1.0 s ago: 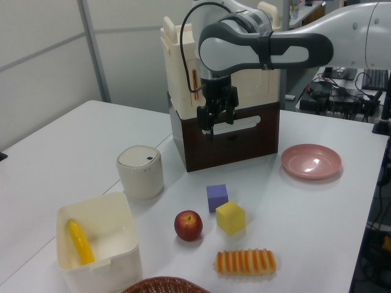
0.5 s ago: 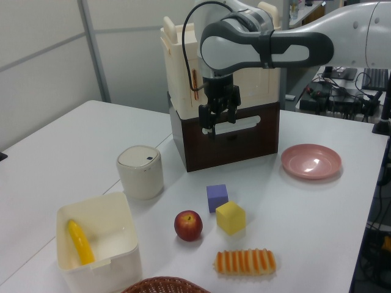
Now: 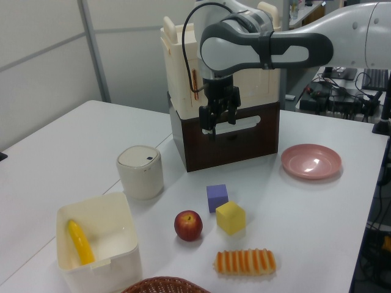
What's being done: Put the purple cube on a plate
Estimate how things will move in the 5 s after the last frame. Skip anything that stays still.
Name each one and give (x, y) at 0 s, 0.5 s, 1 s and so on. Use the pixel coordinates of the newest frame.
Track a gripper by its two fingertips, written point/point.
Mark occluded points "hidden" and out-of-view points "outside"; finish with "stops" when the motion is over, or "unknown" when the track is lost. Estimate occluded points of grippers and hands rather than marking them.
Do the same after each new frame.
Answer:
purple cube: (218, 198) (218, 198) (218, 198) (218, 198) (218, 198) (218, 198) (218, 197) (221, 182) (260, 149) (303, 144) (313, 153)
gripper: (232, 124)/(213, 139) (233, 130)/(216, 145) (233, 131)/(217, 147) (235, 144)/(219, 160) (235, 163)/(222, 180) (229, 177)/(226, 196) (220, 191)/(217, 209) (221, 180)/(218, 192) (263, 146)/(259, 156) (306, 141)/(304, 151) (305, 137)/(303, 151)

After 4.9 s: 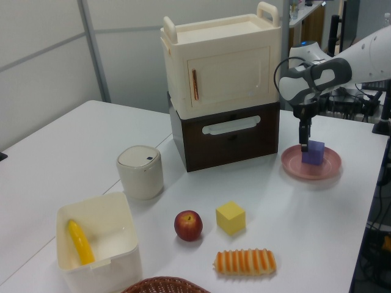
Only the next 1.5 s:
gripper: (308, 137)/(306, 151) (273, 133)/(266, 148) (236, 135)/(222, 151) (235, 132)/(218, 150)

